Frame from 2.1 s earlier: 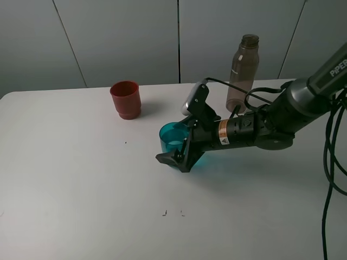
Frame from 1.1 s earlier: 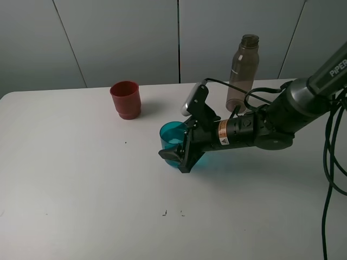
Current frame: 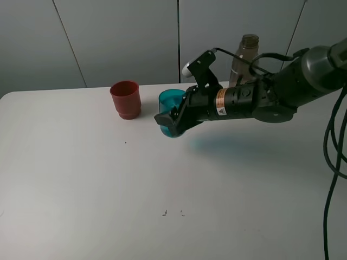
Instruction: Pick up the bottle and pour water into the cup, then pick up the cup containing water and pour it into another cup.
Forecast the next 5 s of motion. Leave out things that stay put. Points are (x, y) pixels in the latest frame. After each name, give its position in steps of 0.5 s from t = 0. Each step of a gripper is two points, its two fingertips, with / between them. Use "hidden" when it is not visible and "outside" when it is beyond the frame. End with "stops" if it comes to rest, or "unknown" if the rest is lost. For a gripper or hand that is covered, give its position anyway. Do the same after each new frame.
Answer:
teal translucent cup: (173, 113) (165, 82) (155, 60) (155, 53) (152, 55) (147, 58) (146, 59) (145, 59) (143, 57) (141, 53) (139, 51)
black robot gripper: (155, 118)/(165, 105) (146, 85)/(158, 76) (136, 60)/(150, 54) (138, 54)/(152, 48) (135, 57)/(149, 51) (132, 63)/(145, 53) (131, 66)/(143, 53) (130, 67)/(142, 53) (130, 66)/(140, 50) (131, 66)/(136, 45) (131, 66)/(133, 42)

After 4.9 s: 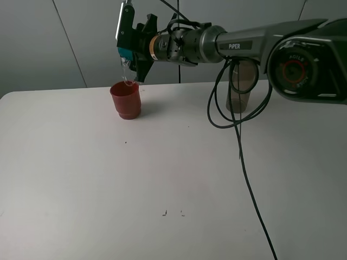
teal translucent cup: (138, 51) (139, 51) (138, 51) (138, 51) (137, 50) (137, 49) (135, 46) (134, 41) (132, 39) stops
black robot gripper: (130, 66)/(133, 42) (132, 67)/(134, 42) (133, 68)/(132, 43) (134, 69)/(131, 42) (135, 69)/(130, 42) (136, 68)/(129, 41) (136, 66)/(127, 39) (136, 62)/(125, 35) (138, 59)/(123, 33) (140, 58)/(121, 34) (141, 57)/(119, 35)

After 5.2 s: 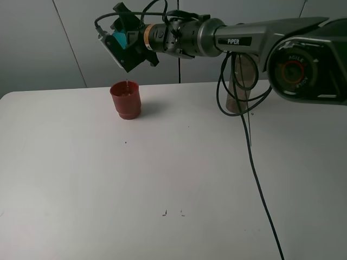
teal translucent cup: (131, 40) (135, 37) (140, 34) (151, 53) (159, 72) (159, 74) (169, 80) (200, 95) (241, 111) (268, 118) (269, 120)
black robot gripper: (141, 57)/(119, 36) (134, 51)/(127, 32) (127, 45)/(136, 28) (131, 60)/(151, 46) (135, 76)/(162, 65) (135, 77)/(162, 67) (145, 81)/(171, 72) (177, 97)/(199, 86) (220, 112)/(239, 101) (246, 118)/(266, 108) (246, 125)/(265, 114)

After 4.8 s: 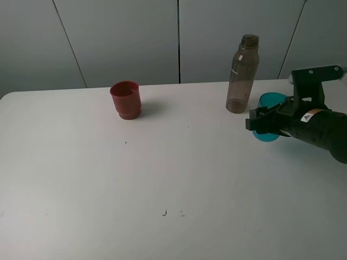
teal translucent cup: (269, 117) (266, 127) (265, 130) (263, 133) stops
black robot gripper: (247, 121)/(266, 111) (244, 133)/(263, 121) (242, 135)/(261, 124) (241, 136)/(260, 125) (239, 138)/(263, 122) (244, 131)/(268, 117) (258, 118)/(282, 106) outside outside outside outside

